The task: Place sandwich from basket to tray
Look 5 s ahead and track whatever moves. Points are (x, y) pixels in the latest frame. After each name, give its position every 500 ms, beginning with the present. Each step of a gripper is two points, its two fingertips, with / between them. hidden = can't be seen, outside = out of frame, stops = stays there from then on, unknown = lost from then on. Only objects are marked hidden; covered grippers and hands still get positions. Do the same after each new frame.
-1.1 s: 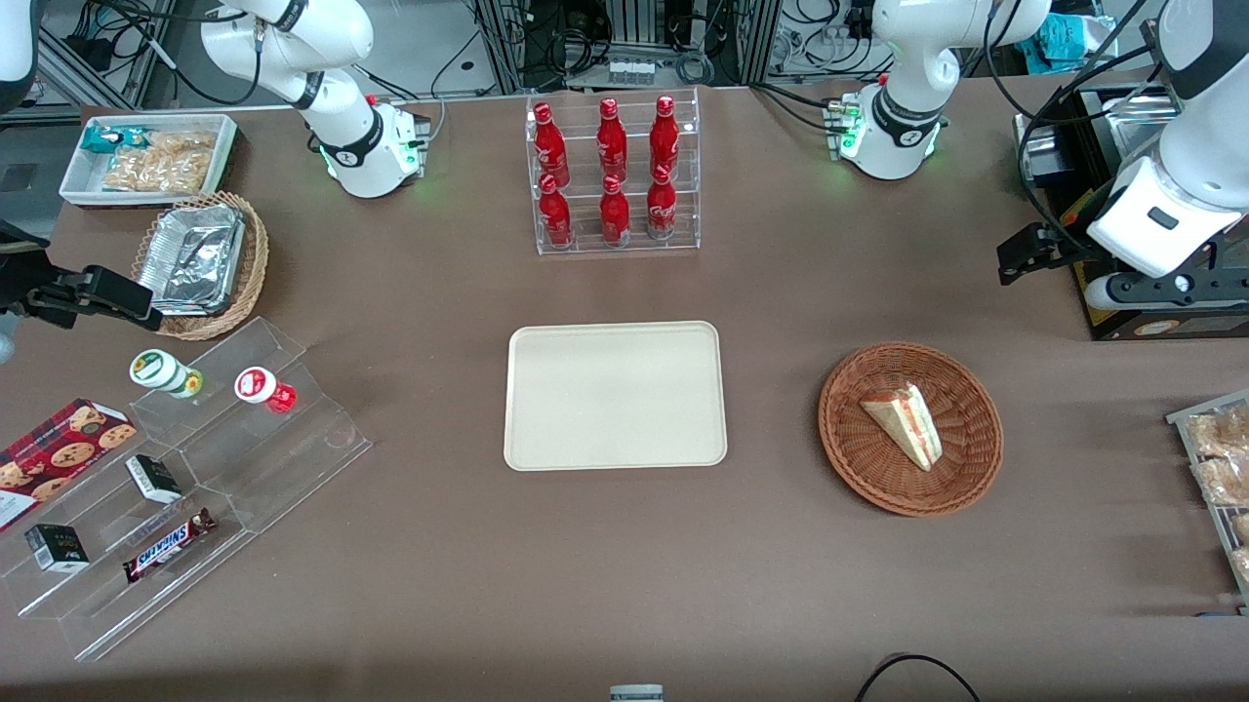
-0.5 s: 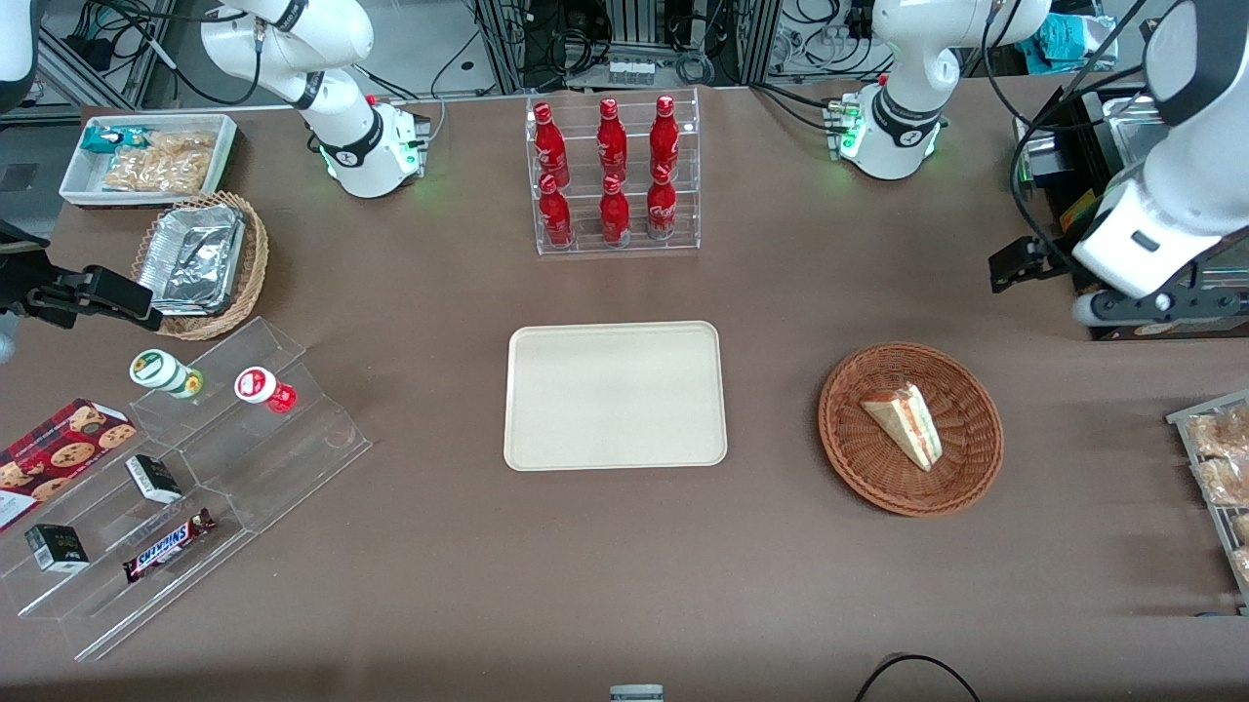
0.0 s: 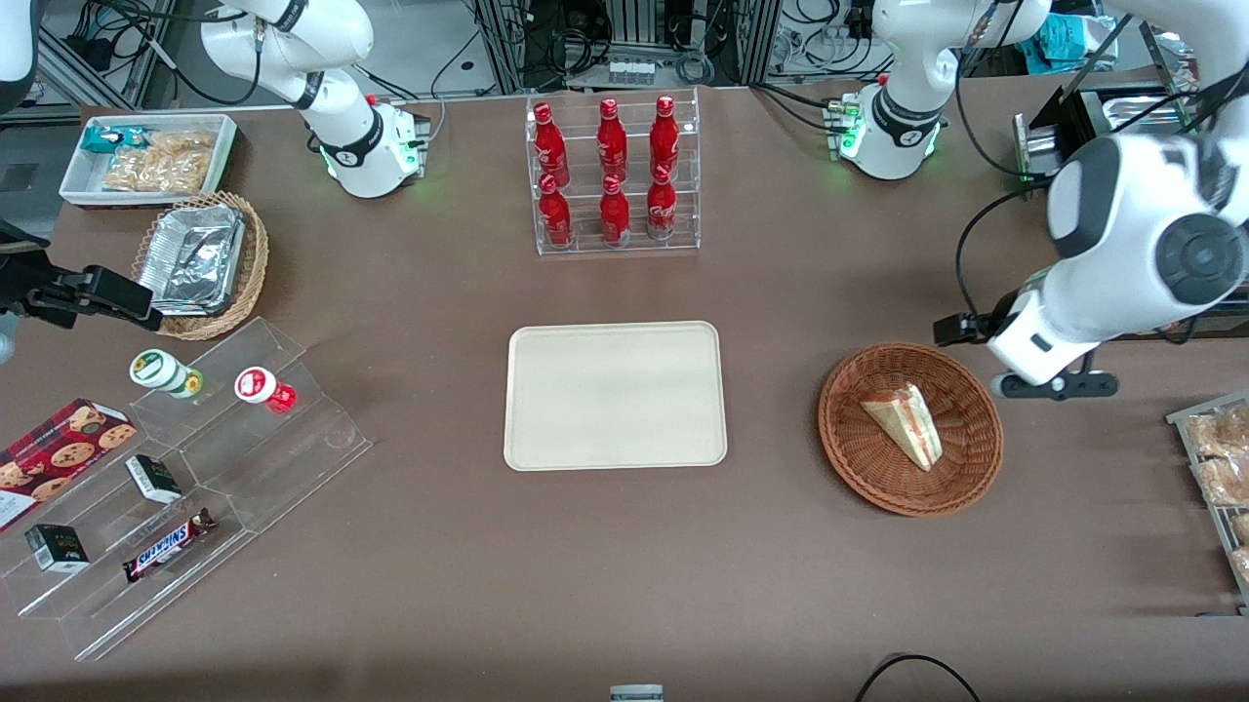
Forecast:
triangular sandwich: (906, 423) (906, 423) (906, 423) (906, 424) (906, 427) (837, 420) (717, 412) (646, 398) (631, 392) (621, 388) (621, 386)
gripper: (943, 340)/(1008, 338) (923, 383)/(975, 362) (898, 420)/(930, 381) (884, 421)/(914, 383) (895, 413)/(906, 400) (830, 393)/(837, 388) (695, 378)/(703, 376) (635, 363)/(643, 361) (622, 359)/(630, 358) (599, 365)/(636, 360) (659, 366)/(716, 350)

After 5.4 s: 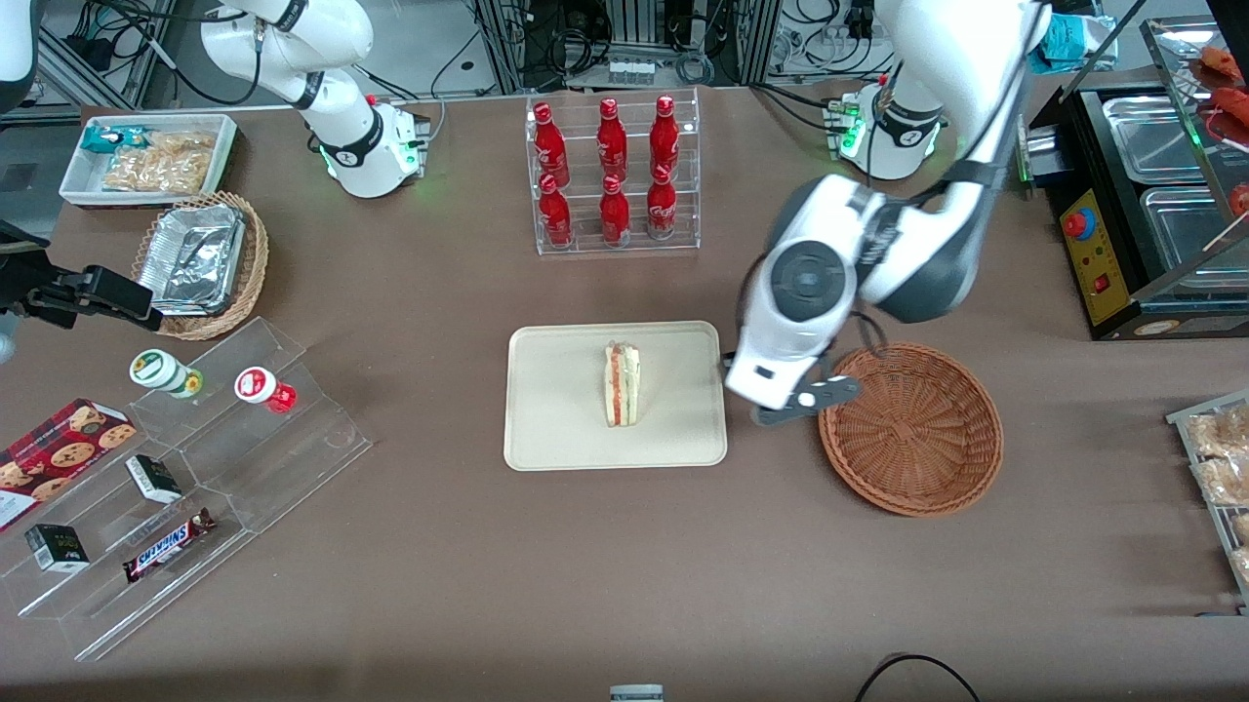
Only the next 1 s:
gripper: (738, 375)/(796, 355) (861, 329)/(925, 318) (976, 281)/(1049, 282)

